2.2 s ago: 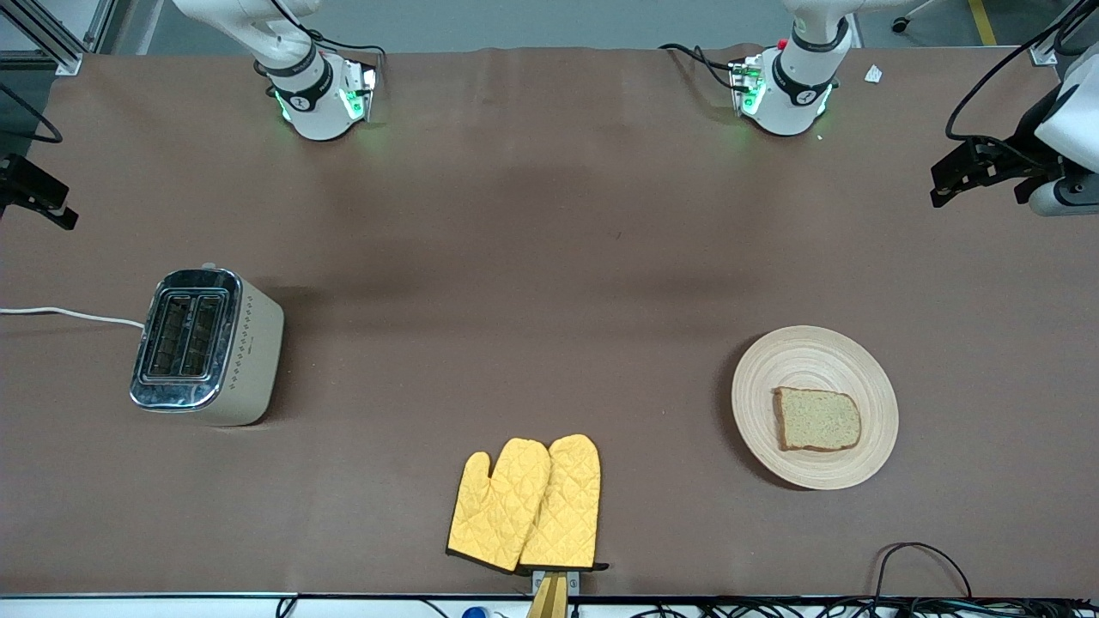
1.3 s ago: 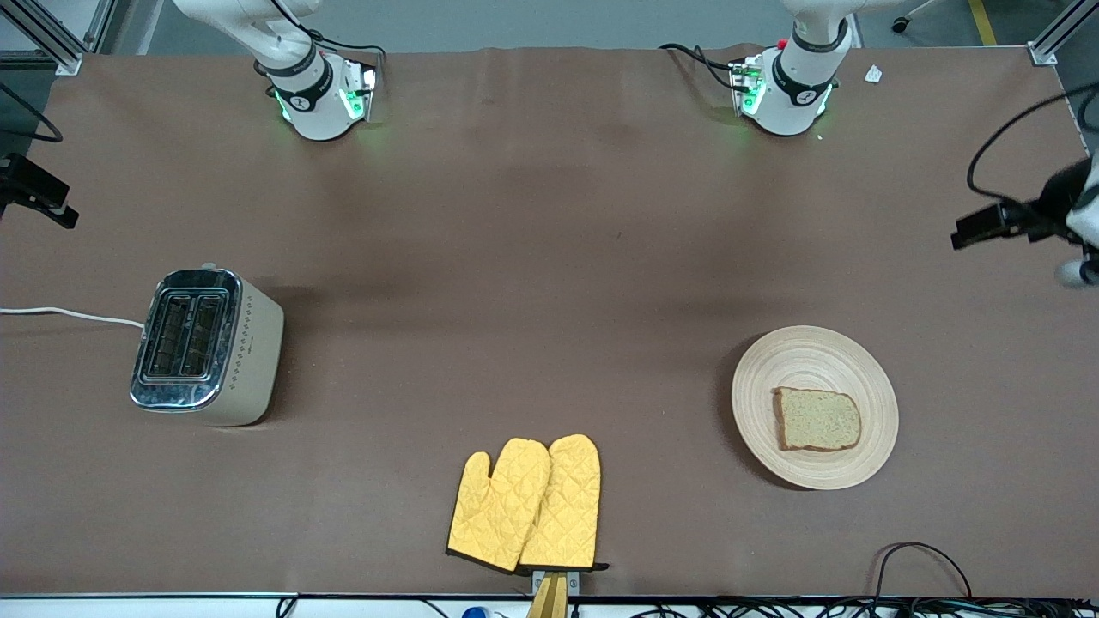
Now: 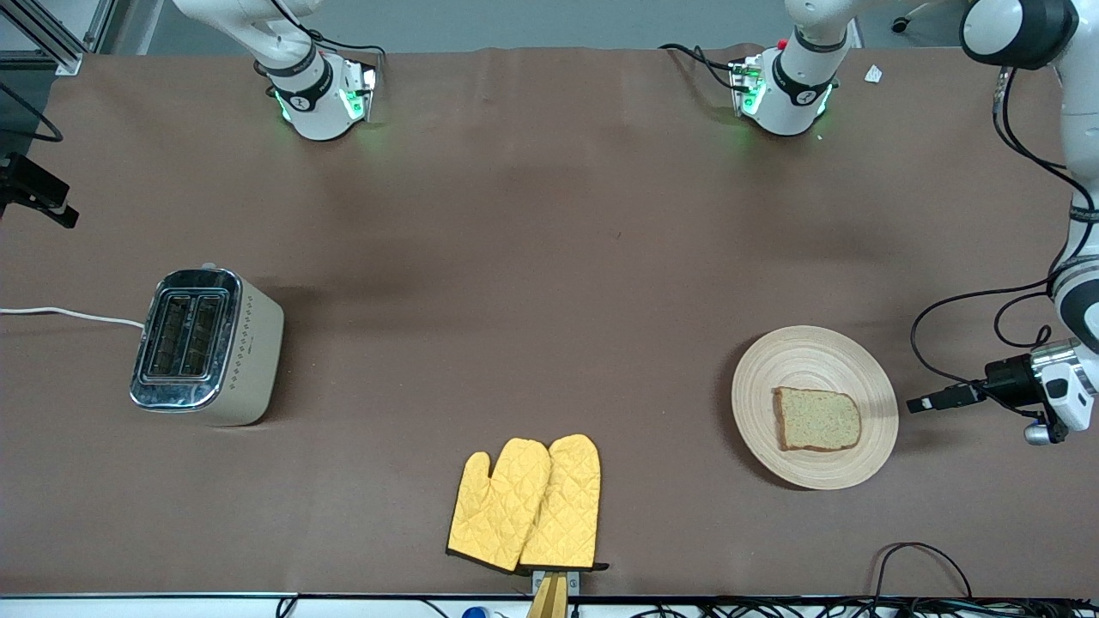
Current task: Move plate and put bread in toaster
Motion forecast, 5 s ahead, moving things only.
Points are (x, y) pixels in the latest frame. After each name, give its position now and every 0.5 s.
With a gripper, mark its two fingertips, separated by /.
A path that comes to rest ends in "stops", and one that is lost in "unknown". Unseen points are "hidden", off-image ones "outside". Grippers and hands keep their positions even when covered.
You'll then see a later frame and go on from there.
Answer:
round wooden plate: (814, 407) (814, 407) (814, 408) (812, 412) (753, 402) (691, 391) (616, 381) (512, 376) (469, 368) (467, 360) (469, 357)
slice of bread: (817, 419) (817, 419) (815, 421) (812, 425) (752, 417) (687, 407) (612, 398) (510, 393) (469, 385) (469, 376) (470, 373)
robot's left gripper: (910, 409)/(924, 404) (892, 417)/(898, 413) (879, 416)/(884, 412) (876, 415)/(878, 414) (861, 422)/(862, 421) (783, 423)/(784, 424) (681, 406)/(682, 408) (557, 390)/(560, 391) (526, 377)/(530, 378) (530, 360)/(533, 361) (553, 364)/(573, 369)
robot's right gripper: outside/(74, 224) outside/(74, 223) outside/(74, 223) outside/(74, 223) outside/(75, 223) outside/(74, 223) outside/(48, 220) outside/(69, 213) (90, 248)/(157, 244) (239, 325)/(294, 328) (353, 373)/(403, 377)

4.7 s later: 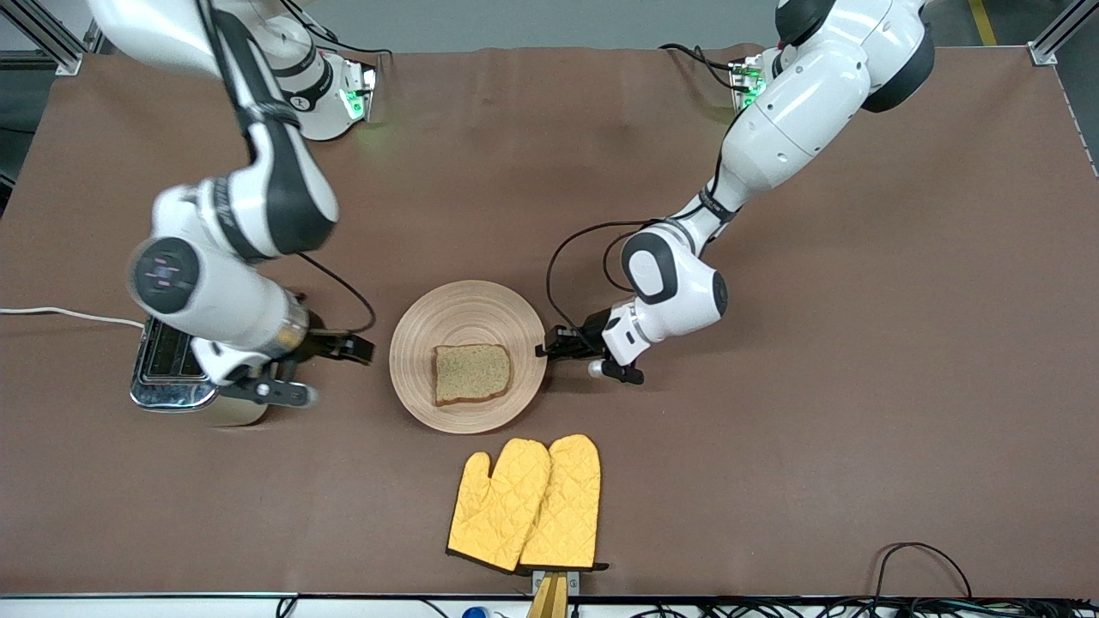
slice of bread: (470, 373) (470, 373) (470, 373) (470, 373) (450, 373) (361, 362) (241, 341) (188, 334) (194, 334) hidden hidden
robot's left gripper: (535, 352)/(543, 355) (581, 387)/(608, 392) (685, 437)/(716, 443) (810, 433)/(852, 445) (885, 346)/(948, 358) (926, 273)/(1001, 278) (918, 221)/(998, 223) (901, 198)/(977, 197) stops
robot's right gripper: (308, 351)/(360, 357) (389, 384)/(437, 386) (415, 386)/(448, 384) (434, 382)/(446, 381) (431, 378)/(433, 378) (326, 366)/(329, 366) (192, 349)/(196, 348) (104, 340)/(108, 340) (117, 342)/(120, 342) (169, 349)/(175, 349) (174, 342)/(225, 346)

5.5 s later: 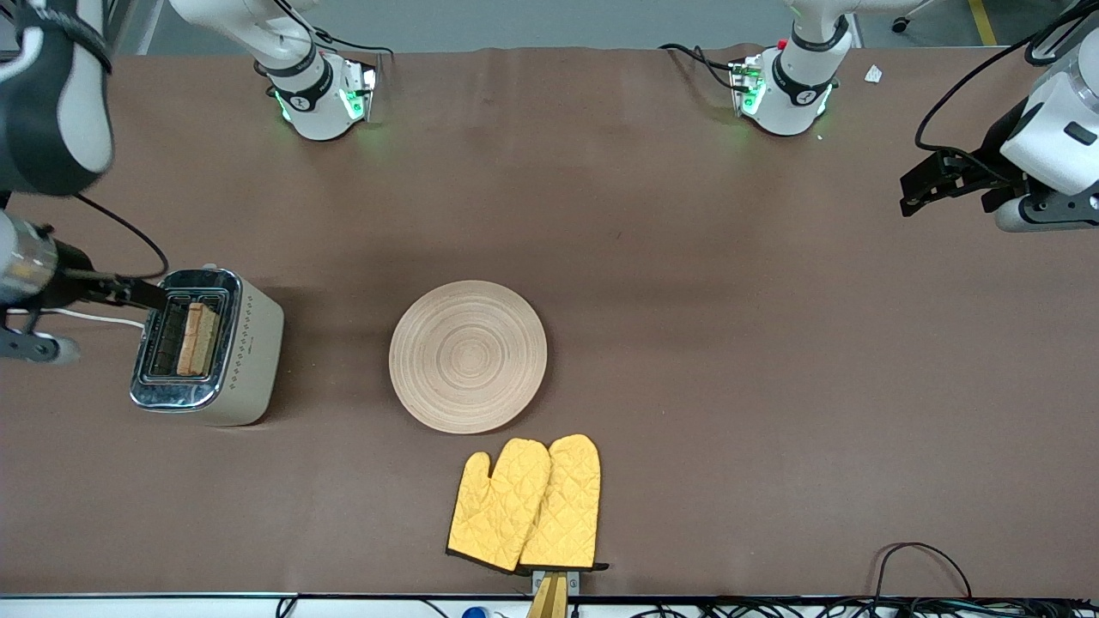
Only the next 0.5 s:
robot's right gripper: (96, 297)/(163, 307) (39, 246)/(105, 252)

